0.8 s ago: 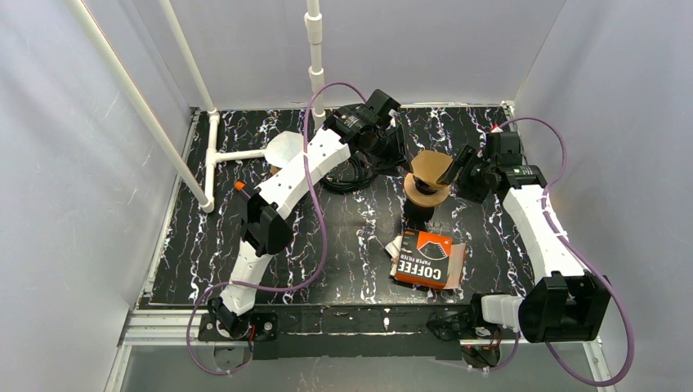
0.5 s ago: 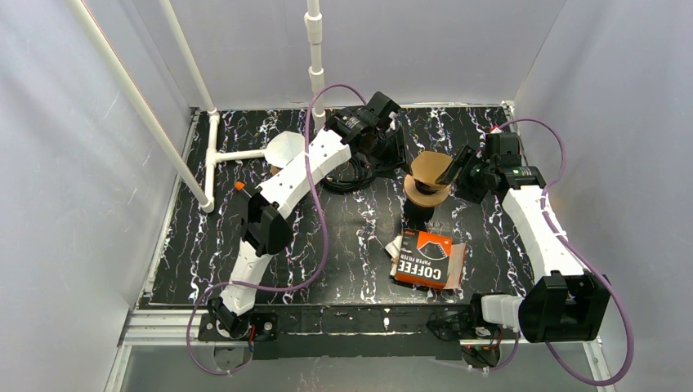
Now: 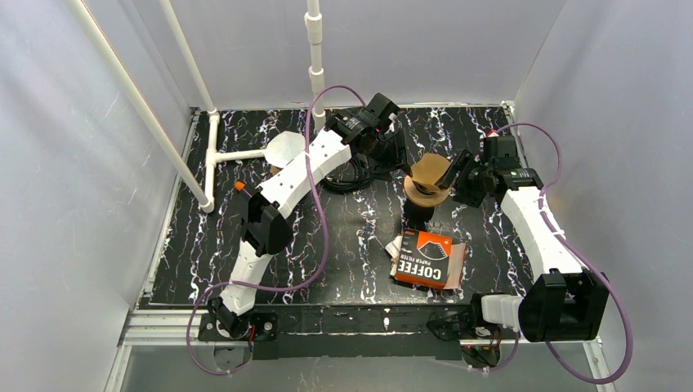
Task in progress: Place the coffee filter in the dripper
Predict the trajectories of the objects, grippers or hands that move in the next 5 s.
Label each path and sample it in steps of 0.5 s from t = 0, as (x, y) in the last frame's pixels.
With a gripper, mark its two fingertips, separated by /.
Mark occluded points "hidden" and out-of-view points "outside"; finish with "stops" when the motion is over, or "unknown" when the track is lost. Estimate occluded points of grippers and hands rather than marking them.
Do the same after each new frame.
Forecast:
robot's left gripper: (393, 180)/(411, 175) (393, 175)/(422, 167) (395, 168)/(425, 161) (392, 162)/(424, 156) (385, 154)/(416, 146) (343, 122)/(372, 110) (266, 97)/(298, 85) (229, 126)/(267, 120) (215, 191)/(253, 186) (228, 216)/(262, 213) (235, 213)/(268, 215)
robot's right gripper: (436, 185)/(454, 197) (435, 177)/(455, 190) (437, 167)/(458, 181) (439, 155)/(464, 169) (443, 147)/(468, 160) (448, 138)/(474, 151) (453, 133)/(479, 147) (460, 127)/(488, 141) (481, 144)/(514, 155) (487, 205)/(519, 216) (475, 212)/(506, 220)

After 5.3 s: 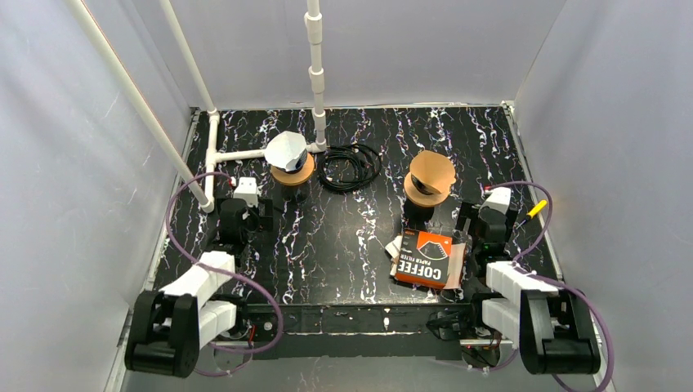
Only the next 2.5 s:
robot's left gripper: (235, 211)/(266, 212) (238, 201)/(268, 200) (240, 196)/(270, 195) stops
robot's right gripper: (469, 213)/(499, 220) (465, 200)/(495, 207) (455, 195)/(483, 199) (451, 195)/(479, 197) stops

